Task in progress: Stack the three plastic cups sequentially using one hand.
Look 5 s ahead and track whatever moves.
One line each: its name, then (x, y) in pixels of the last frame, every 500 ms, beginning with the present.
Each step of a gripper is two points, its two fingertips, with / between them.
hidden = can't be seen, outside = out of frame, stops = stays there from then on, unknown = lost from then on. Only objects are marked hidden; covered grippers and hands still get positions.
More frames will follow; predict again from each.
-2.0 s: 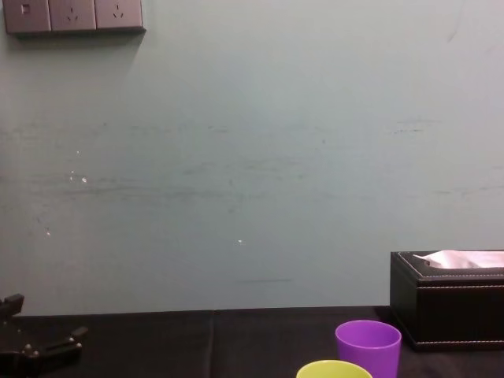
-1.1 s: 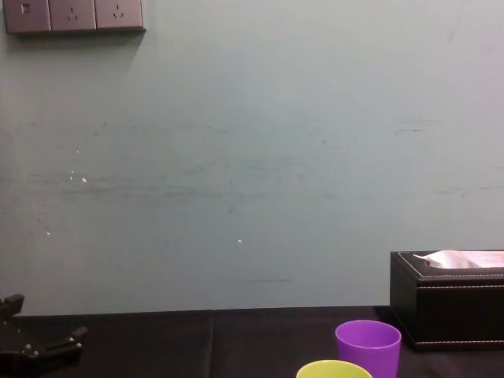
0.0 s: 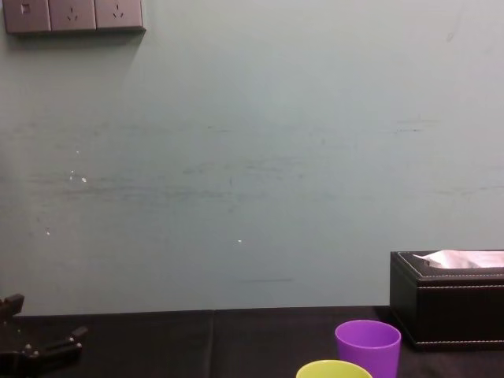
blue plastic cup: hidden hidden hidden (474, 372) (437, 328) (391, 272) (377, 277) (373, 282) (371, 286) (371, 292) (371, 297)
right gripper: outside outside outside outside outside (354, 271)/(398, 257) (342, 277)/(383, 262) (338, 282)/(379, 267) (336, 286)/(377, 271) (336, 291)/(376, 276) (336, 296)/(376, 281)

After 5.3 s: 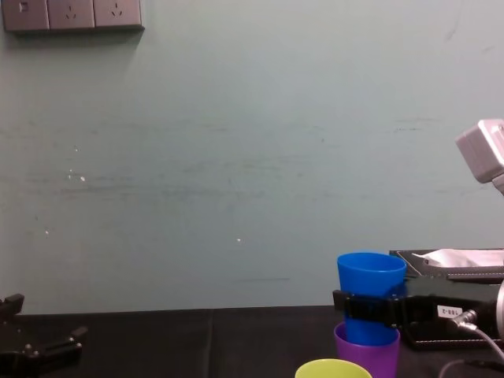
blue plastic cup: (371, 300) (371, 303) (368, 354) stops
right gripper: (337, 300)/(376, 283) (335, 302)/(378, 283) (332, 304)/(381, 283) (386, 326)/(428, 306) (441, 349)/(476, 329) (474, 362)/(502, 343) outside outside outside outside outside

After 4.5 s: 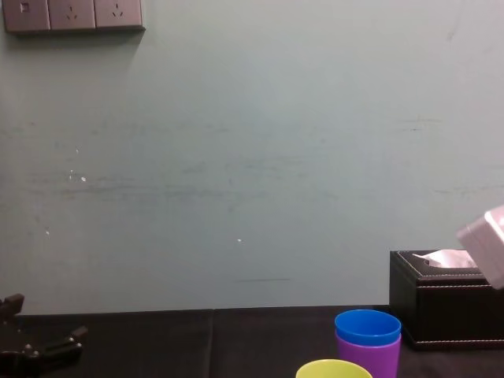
lime green plastic cup: (334, 376) (334, 376) (334, 376) (334, 376) (333, 375) (334, 373) (337, 371) (339, 356) (340, 296) (345, 250) (360, 259)
right gripper: outside outside outside outside outside outside outside (304, 366)/(351, 364) (306, 304)/(351, 294) (312, 256)/(354, 240) (327, 265)/(368, 250)

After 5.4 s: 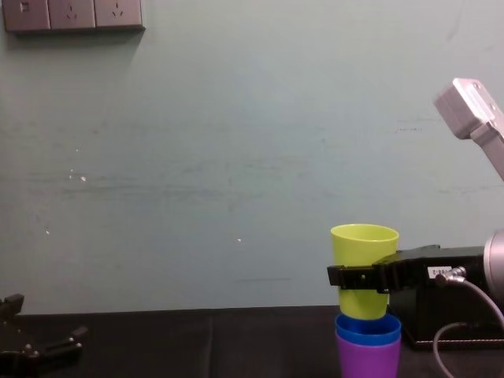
lime green plastic cup: (364, 270) (363, 281) (362, 291) (362, 300) (363, 306) (367, 334) (368, 341) stops
right gripper: (331, 275)/(371, 260) (330, 287)/(370, 271) (329, 298)/(369, 281) (329, 309)/(368, 291) (331, 315)/(370, 296) (329, 318)/(374, 296) (359, 308)/(409, 288) (398, 295)/(452, 280) (436, 281)/(495, 271) (463, 320)/(502, 310) (477, 351)/(502, 340)

